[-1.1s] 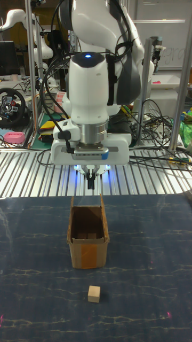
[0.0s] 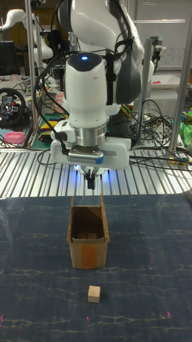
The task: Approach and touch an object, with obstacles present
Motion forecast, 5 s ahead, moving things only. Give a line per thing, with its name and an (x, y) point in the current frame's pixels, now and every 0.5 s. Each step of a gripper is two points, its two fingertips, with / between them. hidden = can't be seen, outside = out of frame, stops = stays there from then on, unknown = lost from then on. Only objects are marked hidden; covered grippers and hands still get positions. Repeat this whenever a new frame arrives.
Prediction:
robot gripper: (89, 188)/(93, 189) (88, 193)/(92, 193) (87, 196)/(91, 197) (87, 199)/(91, 200) (87, 200)/(91, 201) (87, 201)/(91, 201) (87, 201)/(91, 201) (85, 206)/(88, 207) (82, 220)/(86, 220) (82, 238)/(85, 238) (81, 256)/(85, 257)

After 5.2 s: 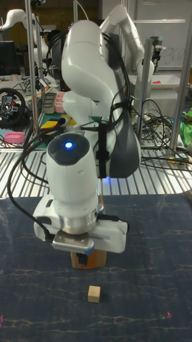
small wooden cube: (94, 294) (94, 294) (94, 294) (94, 294) (94, 294) (94, 294) (94, 294) (95, 294) (97, 294) (98, 295) (98, 295)
robot gripper: (81, 264)/(85, 264) (81, 267)/(84, 268) (80, 273)/(84, 273) (78, 280)/(81, 281) (78, 285)/(81, 285) (80, 288)/(83, 288) (81, 291)/(85, 291) (83, 290)/(86, 291) (84, 288)/(88, 289) (86, 286)/(89, 286) (83, 278)/(87, 278)

